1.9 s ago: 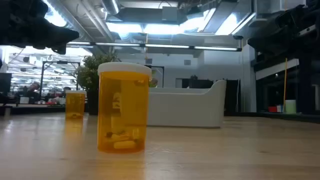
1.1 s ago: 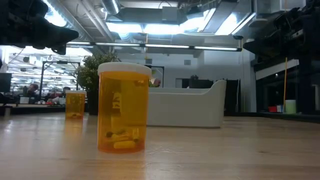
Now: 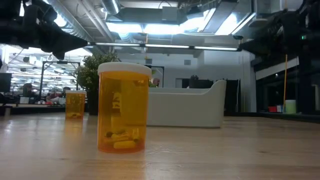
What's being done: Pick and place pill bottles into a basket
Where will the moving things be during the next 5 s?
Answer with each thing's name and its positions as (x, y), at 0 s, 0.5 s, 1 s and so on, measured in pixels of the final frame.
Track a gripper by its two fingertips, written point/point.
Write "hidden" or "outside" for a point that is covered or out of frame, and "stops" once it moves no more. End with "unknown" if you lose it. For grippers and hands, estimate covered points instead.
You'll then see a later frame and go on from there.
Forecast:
robot's left gripper: (88, 44)/(88, 44) (99, 46)/(99, 46) (103, 48)/(103, 48) stops
robot's right gripper: (240, 44)/(240, 44) (228, 49)/(228, 49) (222, 63)/(222, 63) (231, 69)/(231, 70) (232, 71)/(235, 72) (228, 69)/(238, 74) (224, 87)/(236, 89) (220, 101)/(233, 101) (217, 106)/(230, 106) (215, 110)/(228, 110) (212, 109)/(225, 109)

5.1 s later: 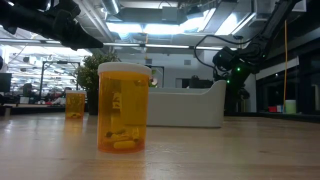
amber pill bottle with white cap: hidden hidden hidden hidden hidden hidden (205, 58) (201, 50) (198, 41) (195, 44) (191, 63)
robot's right gripper: (212, 108)/(224, 108) (213, 108)/(223, 108) (214, 108)/(222, 108) (214, 108)/(222, 108) (204, 88)/(211, 90) (200, 67)/(202, 71) (203, 55)/(202, 59) (203, 33)/(201, 41) (197, 28)/(195, 36) (196, 41)/(192, 48) (191, 64)/(189, 67)

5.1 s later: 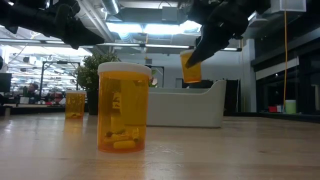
amber pill bottle with white cap: (190, 66) (191, 83) (192, 89) (192, 92) (192, 97) (192, 97) (192, 98) (194, 101) (195, 103) (195, 108) (195, 108)
robot's right gripper: (190, 67)/(187, 70) (189, 84)/(188, 85) (190, 88)/(189, 89) (190, 93)/(189, 93) (189, 99)/(189, 98) (188, 101)/(188, 100) (189, 97)/(189, 97) (192, 100)/(193, 99) (192, 101)/(193, 99) (194, 102)/(194, 100) (196, 89)/(196, 88)

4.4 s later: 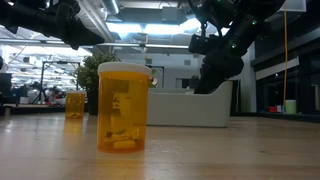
robot's left gripper: (104, 42)/(104, 42) (104, 42)/(104, 42) (104, 42)/(104, 42) (103, 39)/(103, 38) (100, 45)/(100, 45) (102, 44)/(97, 39) (102, 48)/(95, 40) (89, 58)/(82, 50) (80, 76)/(76, 71) (71, 91)/(67, 92) (68, 98)/(64, 100)
robot's right gripper: (194, 102)/(194, 100) (196, 93)/(196, 92) (192, 80)/(192, 80) (194, 51)/(194, 52) (212, 49)/(212, 49) (212, 49)/(212, 49) (210, 53)/(210, 53) (209, 57)/(209, 57) (211, 64)/(211, 64) stops

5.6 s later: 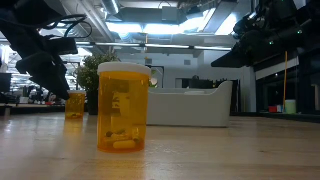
amber pill bottle with white cap: (75, 105) (75, 105) (75, 105) (75, 105) (77, 103) (91, 82) (112, 49) (131, 51) (156, 55) (163, 63) (168, 81)
robot's left gripper: (72, 97)/(69, 99) (75, 95)/(74, 97) (78, 98)/(77, 100) (78, 99)/(76, 100) (79, 98)/(78, 99) (92, 82)/(90, 79) (111, 48)/(109, 42) (131, 51)/(131, 45) (157, 53)/(158, 48) (164, 63)/(164, 59) (167, 85)/(167, 83)
robot's right gripper: (212, 66)/(212, 66) (212, 66)/(212, 66) (212, 66)/(212, 66) (212, 66)/(212, 66) (212, 66)/(212, 66) (212, 66)/(212, 66) (212, 66)/(212, 66) (212, 66)/(212, 66) (214, 70)/(214, 70) stops

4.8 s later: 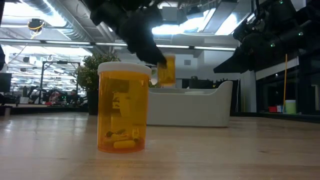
amber pill bottle with white cap: (166, 69) (170, 99) (173, 102) (174, 104) (174, 106) stops
white plastic basket: (179, 107) (179, 107) (177, 107) (175, 107) (174, 107) stops
robot's left gripper: (166, 69)/(165, 65) (170, 94)/(170, 93) (172, 97)/(172, 97) (174, 99)/(175, 99) (175, 99)/(175, 99) (176, 96)/(178, 97) (175, 96)/(177, 98) (175, 96)/(177, 97) (176, 91)/(178, 93) (178, 89)/(180, 90) (165, 63)/(163, 62)

